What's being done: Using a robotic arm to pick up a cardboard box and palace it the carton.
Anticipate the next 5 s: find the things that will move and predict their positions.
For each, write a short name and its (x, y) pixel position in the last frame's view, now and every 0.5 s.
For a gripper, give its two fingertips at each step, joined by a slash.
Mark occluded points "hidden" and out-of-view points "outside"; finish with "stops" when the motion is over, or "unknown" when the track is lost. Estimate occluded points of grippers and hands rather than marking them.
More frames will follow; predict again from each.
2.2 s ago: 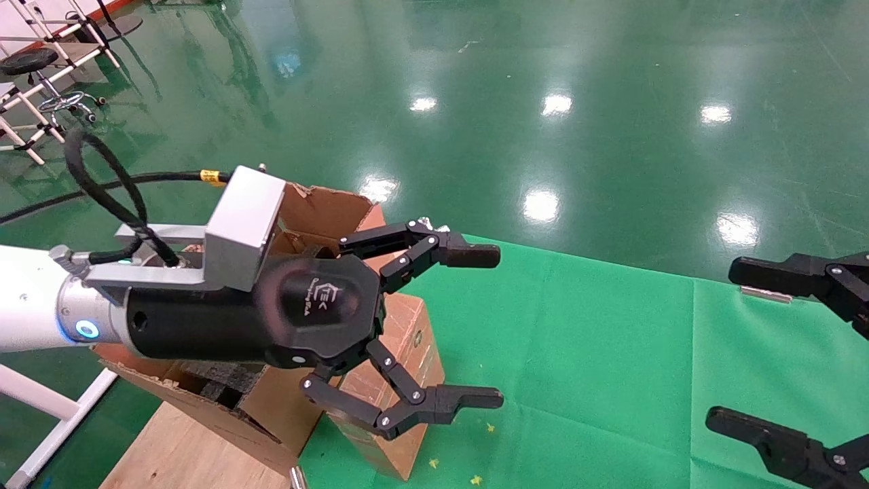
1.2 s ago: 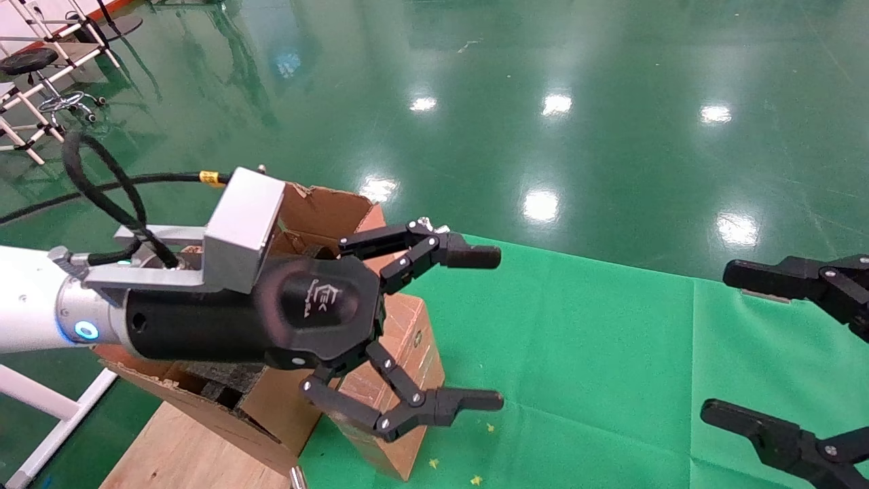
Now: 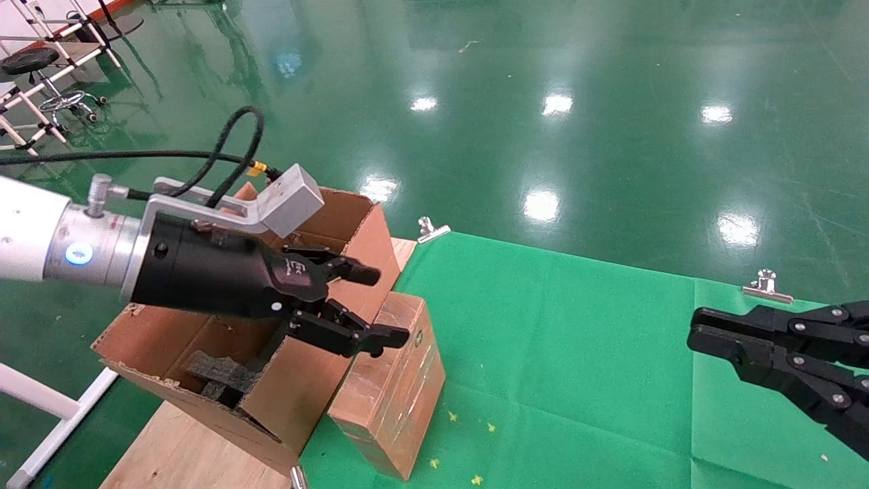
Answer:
small taped cardboard box: (387, 384) (387, 384) (387, 384) (387, 384) (387, 384) (389, 385) (381, 313) (365, 191) (266, 138) (200, 208) (187, 245)
robot's left gripper: (406, 344)/(389, 291) (394, 365)/(368, 324) (393, 393)/(365, 352) (404, 400)/(374, 357) (406, 400)/(377, 358) (406, 398)/(382, 364) (403, 379)/(390, 362) (381, 225)/(373, 218) (252, 128)/(243, 124) (194, 201)/(186, 197) (178, 237)/(170, 233)
robot's right gripper: (825, 382)/(828, 358) (825, 373)/(826, 366) (825, 373)/(826, 366) (825, 373)/(826, 366) (825, 380)/(828, 359) (831, 409)/(840, 338) (853, 447)/(866, 319) (867, 464)/outside stops

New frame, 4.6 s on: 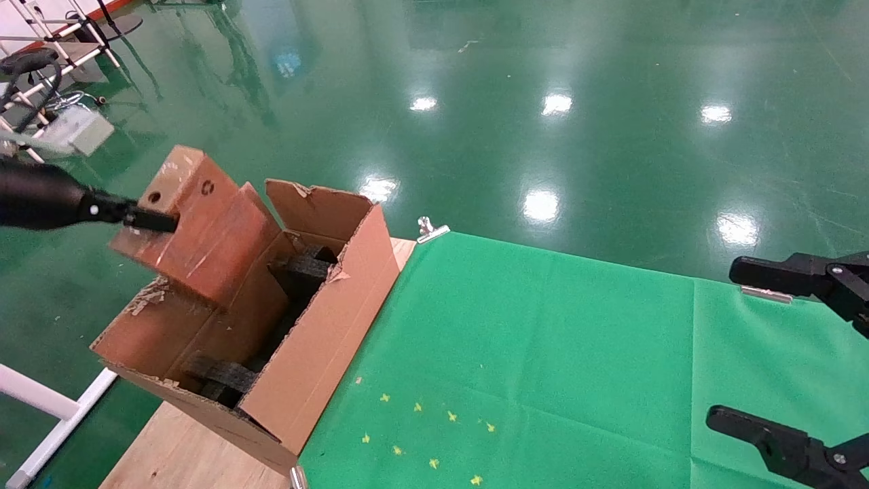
small taped cardboard box: (191, 225) (186, 250) (191, 261) (197, 274) (203, 293) (211, 303) (220, 312) (229, 321) (236, 328) (241, 331) (263, 340)
robot's left gripper: (190, 213)/(181, 209) (176, 240)/(168, 236) (179, 255)/(173, 251) (182, 270)/(175, 266) (185, 284)/(179, 280) (196, 295)/(189, 291) (212, 303)/(206, 299) (227, 316)/(221, 313) (233, 323)/(228, 320) (233, 322)/(225, 318) (233, 312)/(213, 303)

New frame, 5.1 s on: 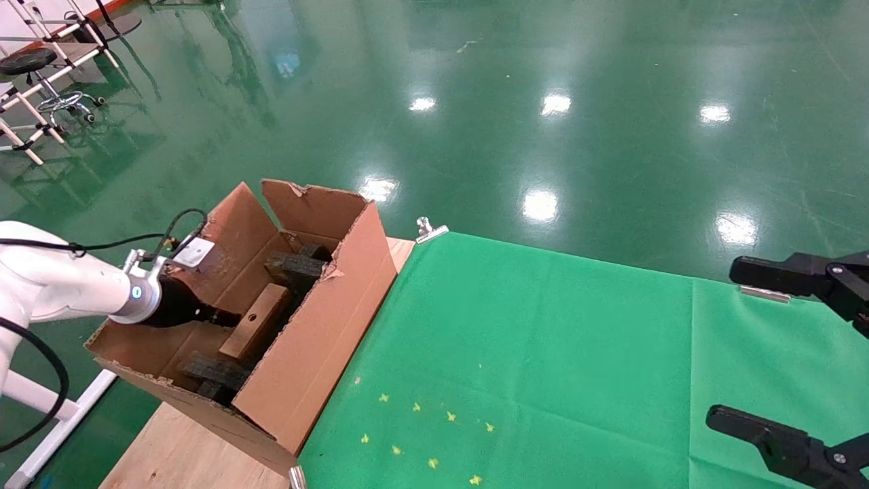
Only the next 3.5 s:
robot's left gripper: (235, 307)/(212, 297) (258, 244)/(223, 234) (308, 162)/(279, 171) (329, 149)/(304, 160) (378, 171)/(354, 163) (424, 212)/(406, 178) (466, 283)/(455, 212) (495, 388)/(495, 269)

